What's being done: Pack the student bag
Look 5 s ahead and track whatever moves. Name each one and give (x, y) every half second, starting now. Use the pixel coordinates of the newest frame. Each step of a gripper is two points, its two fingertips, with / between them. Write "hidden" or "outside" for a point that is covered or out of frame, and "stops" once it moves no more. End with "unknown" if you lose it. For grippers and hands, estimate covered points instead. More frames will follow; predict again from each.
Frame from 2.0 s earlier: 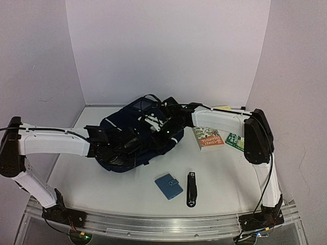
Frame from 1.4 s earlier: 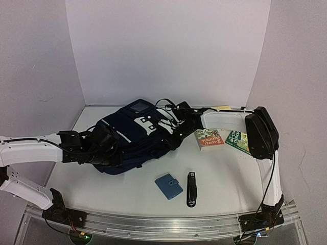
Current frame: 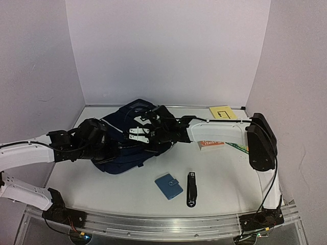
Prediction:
navy backpack: (133, 137) (135, 136) (140, 137) (140, 137) (139, 137) (140, 137) (141, 135) stops
robot's left gripper: (118, 153)/(119, 153) (114, 150)/(115, 150) (130, 152)/(131, 152) (134, 151)/(135, 151) (132, 153)/(133, 152) (128, 151)/(129, 151) (118, 147)/(119, 146) (132, 146)/(132, 146) (134, 145)/(135, 145) (129, 147)/(130, 147) (114, 144)/(115, 144)
robot's right gripper: (140, 142)/(140, 141) (147, 139)/(147, 136) (145, 146)/(145, 133) (142, 145)/(142, 138) (142, 143)/(142, 143) (145, 145)/(145, 145) (157, 138)/(157, 138) (156, 132)/(157, 121) (147, 142)/(147, 133) (149, 142)/(149, 141) (153, 143)/(153, 142)

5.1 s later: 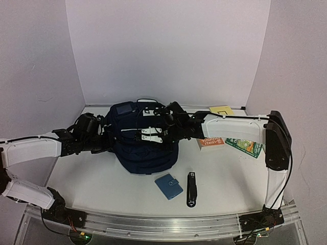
green book: (245, 142) (245, 142) (245, 142) (245, 142) (245, 142) (245, 142) (243, 145) (239, 158) (235, 165) (232, 166) (232, 166)
robot's left gripper: (113, 143)/(114, 142) (109, 135)/(110, 135) (110, 132)/(110, 132) (104, 126)/(108, 124) (90, 116)/(105, 108) (100, 124)/(115, 118) (103, 126)/(118, 121) (106, 127)/(121, 122) (116, 131)/(133, 130) (124, 134)/(141, 135) (127, 133)/(144, 134)
robot's right gripper: (152, 143)/(152, 143) (153, 144)/(153, 143) (152, 145)/(152, 144) (134, 151)/(136, 141) (184, 115)/(197, 107) (234, 127)/(246, 123) (240, 138)/(250, 133) (241, 154)/(247, 153) (241, 155)/(245, 155) (240, 159)/(243, 159) (238, 153)/(242, 154)

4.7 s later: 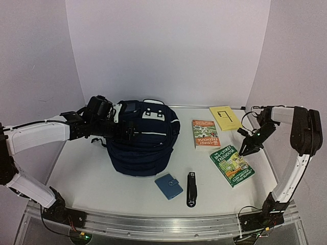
green book: (232, 166) (232, 166) (231, 166) (228, 165) (225, 165) (222, 164) (219, 164) (214, 164) (216, 155) (217, 127) (205, 127)
robot's left gripper: (124, 133)/(141, 133) (146, 138)/(163, 142) (183, 156)/(199, 161) (200, 161)/(215, 164) (201, 167)/(215, 169) (200, 166)/(215, 167) (200, 165)/(214, 166) (198, 163)/(212, 163) (193, 161)/(209, 162) (184, 136)/(198, 134) (194, 137)/(199, 134)
robot's right gripper: (240, 155)/(243, 155) (239, 154)/(245, 155) (239, 165)/(245, 166) (232, 161)/(238, 163) (229, 158)/(233, 160) (229, 158)/(236, 160) (227, 159)/(230, 161) (220, 160)/(224, 162) (224, 152)/(225, 152) (225, 125)/(225, 126) (214, 125)/(214, 126)

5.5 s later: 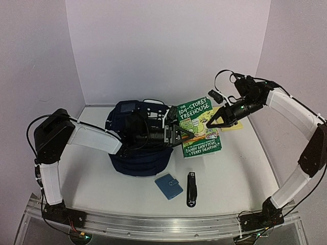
green book: (199, 128) (194, 127) (190, 126) (154, 128) (113, 125) (103, 132) (102, 135) (123, 141) (139, 147) (129, 134) (135, 130)
robot's left gripper: (191, 139)/(194, 136) (186, 134)/(188, 131) (183, 134)/(184, 132) (154, 136)/(155, 135) (106, 129)/(107, 127) (100, 140)/(102, 137) (99, 141)/(101, 139) (116, 146)/(118, 144) (134, 152)/(136, 150) (128, 138)/(129, 135) (134, 134)/(135, 130)
robot's right gripper: (208, 126)/(208, 126) (204, 124)/(204, 124) (199, 125)/(200, 126) (187, 112)/(194, 110) (149, 140)/(154, 131) (141, 154)/(144, 144) (144, 146)/(144, 146) (146, 111)/(146, 111) (145, 104)/(145, 104) (141, 114)/(141, 114) (137, 116)/(138, 116)

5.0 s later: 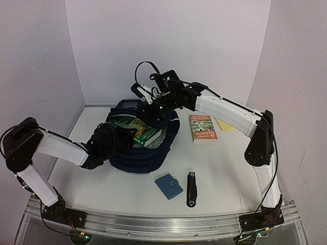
navy backpack: (143, 136) (141, 137) (140, 139) (139, 142) (139, 143) (137, 145) stops
green book: (135, 130) (134, 126) (133, 126) (134, 129) (134, 131) (132, 136) (131, 136) (131, 136) (134, 133) (134, 130) hidden
robot's left gripper: (135, 134)/(136, 130) (137, 128)/(138, 125) (136, 130)/(138, 118) (134, 139)/(137, 125) (136, 140)/(136, 138) (135, 137)/(136, 131) (129, 147)/(132, 138) (123, 148)/(124, 139) (130, 144)/(132, 138) (130, 137)/(131, 132) (140, 129)/(141, 125)
robot's right gripper: (137, 116)/(137, 116) (133, 119)/(133, 119) (133, 117)/(133, 117) (132, 113)/(132, 113) (132, 114)/(132, 114) (130, 116)/(130, 116) (130, 116)/(130, 116) (129, 117)/(129, 117) (128, 120)/(128, 120) (125, 124)/(125, 124) (125, 124)/(125, 124)

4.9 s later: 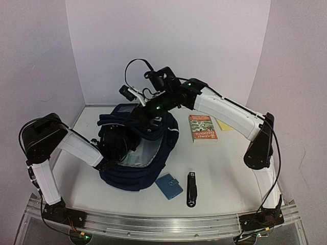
navy backpack: (137, 146) (137, 145) (140, 140) (142, 136) (144, 134) stops
robot's left gripper: (140, 130)/(141, 125) (136, 121)/(137, 117) (139, 128)/(144, 120) (128, 128)/(134, 120) (126, 132)/(136, 124) (126, 135)/(138, 127) (142, 131)/(159, 127) (142, 132)/(159, 127) (142, 132)/(159, 127) (139, 130)/(155, 125) (149, 136)/(167, 134)
robot's right gripper: (125, 124)/(125, 124) (128, 119)/(128, 119) (139, 106)/(139, 106) (137, 119)/(143, 117) (199, 101)/(211, 101) (197, 122)/(211, 121) (198, 130)/(212, 127) (201, 136)/(214, 131) (199, 127)/(212, 121) (195, 120)/(209, 116) (196, 122)/(208, 119)

